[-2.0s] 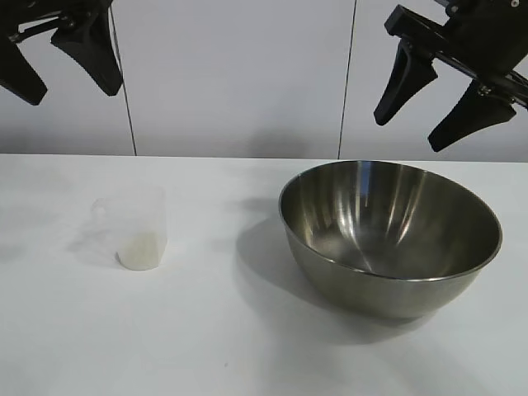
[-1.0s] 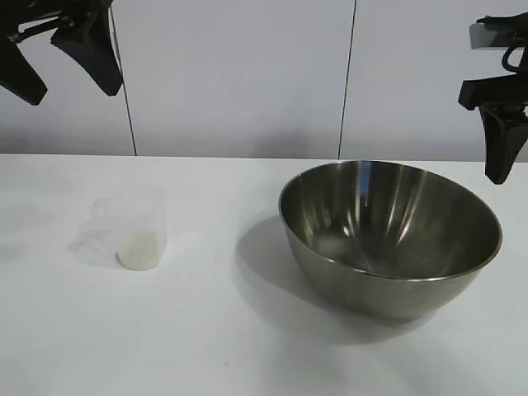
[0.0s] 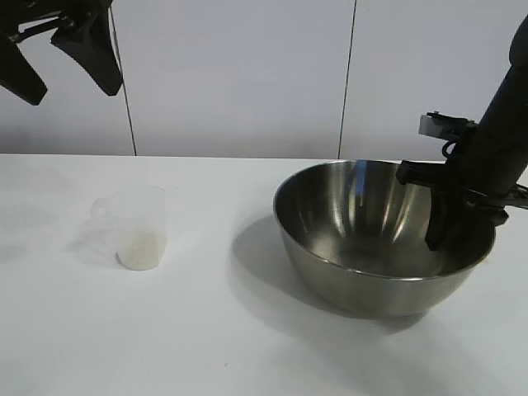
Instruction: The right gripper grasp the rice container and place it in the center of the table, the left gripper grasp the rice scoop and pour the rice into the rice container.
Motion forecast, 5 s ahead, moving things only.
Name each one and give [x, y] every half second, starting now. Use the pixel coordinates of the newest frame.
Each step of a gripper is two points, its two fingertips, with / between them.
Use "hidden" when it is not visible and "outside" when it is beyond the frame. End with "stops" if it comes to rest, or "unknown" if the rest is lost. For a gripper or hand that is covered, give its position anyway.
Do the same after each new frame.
stainless steel bowl: [384, 237] [327, 217] [269, 217] [275, 236] [271, 239] stops
left gripper: [37, 103]/[113, 94] [37, 103]/[113, 94] [37, 103]/[113, 94] [37, 103]/[113, 94] [37, 103]/[113, 94] [40, 103]/[116, 94] [44, 103]/[118, 95] [37, 190]/[107, 183] [62, 210]/[106, 201] [86, 231]/[104, 221] [81, 283]/[89, 270]
right gripper: [433, 248]/[462, 249] [390, 237]/[410, 241] [343, 234]/[360, 240] [350, 256]/[365, 257] [322, 220]/[380, 236] [338, 169]/[396, 187] [354, 117]/[413, 139] [360, 101]/[418, 123] stops

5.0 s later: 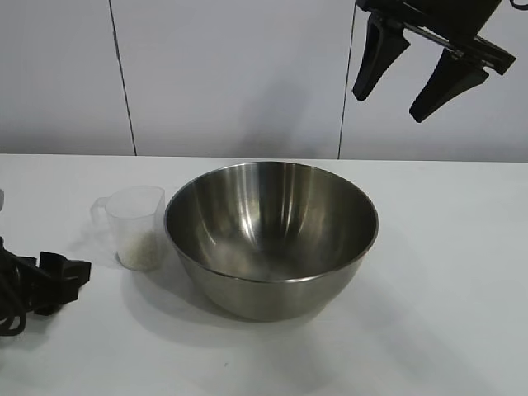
clear plastic rice scoop cup: [134, 227] [134, 227] [134, 227] [134, 227] [133, 226] [125, 220] [115, 140] [147, 121] [189, 137] [228, 155] [231, 161]
left gripper: [81, 283]/[89, 270] [86, 266]/[95, 255] [100, 247]/[108, 234] [104, 239]/[110, 228] [105, 235]/[108, 226] [106, 229]/[101, 219] [92, 148]/[87, 135] [119, 120]/[118, 103] [173, 114]/[171, 101] [227, 110]/[222, 100] [248, 116]/[242, 107]
right gripper: [359, 100]/[417, 121] [358, 98]/[417, 120] [358, 98]/[417, 120] [358, 97]/[416, 119] [358, 97]/[416, 119] [357, 97]/[415, 118] [356, 94]/[413, 116] [355, 92]/[412, 114] stops

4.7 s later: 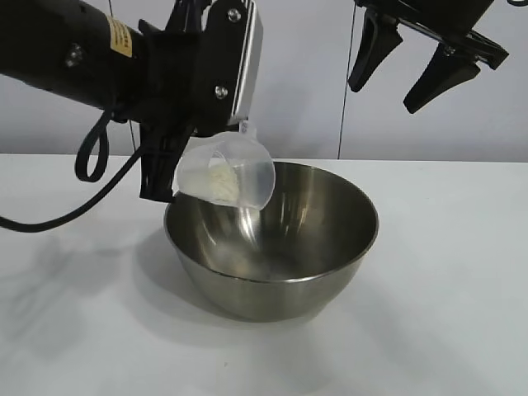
clear plastic rice scoop cup: [226, 170] [235, 154] [244, 137] [248, 131] [250, 130] [231, 122] [188, 88] [157, 38] [116, 65] [109, 147] [113, 212]
left gripper: [241, 126]/[236, 116] [253, 108]/[246, 100] [265, 91]/[257, 84] [275, 72]/[266, 65] [280, 69]/[272, 61] [247, 70]/[239, 63] [192, 57]/[181, 50] [173, 24]/[156, 18] [118, 53]/[105, 48] [102, 150]/[85, 139] [111, 223]/[85, 201]

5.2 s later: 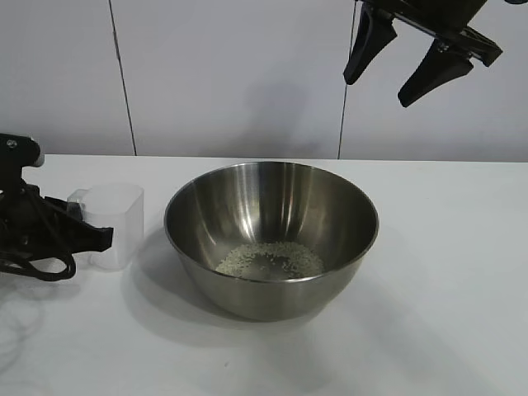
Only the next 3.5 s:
left gripper: [111, 238]/[82, 213] [94, 263]/[77, 235] [54, 285]/[40, 263] [24, 212]/[12, 189] [46, 153]/[71, 145] [61, 110]/[111, 102] [84, 90]/[134, 75] [101, 76]/[151, 55]
right gripper: [349, 83]/[404, 106] [349, 83]/[404, 106] [349, 83]/[404, 106] [345, 66]/[398, 88] [343, 43]/[394, 65] [343, 30]/[394, 53] [344, 30]/[394, 52] [344, 45]/[394, 66]

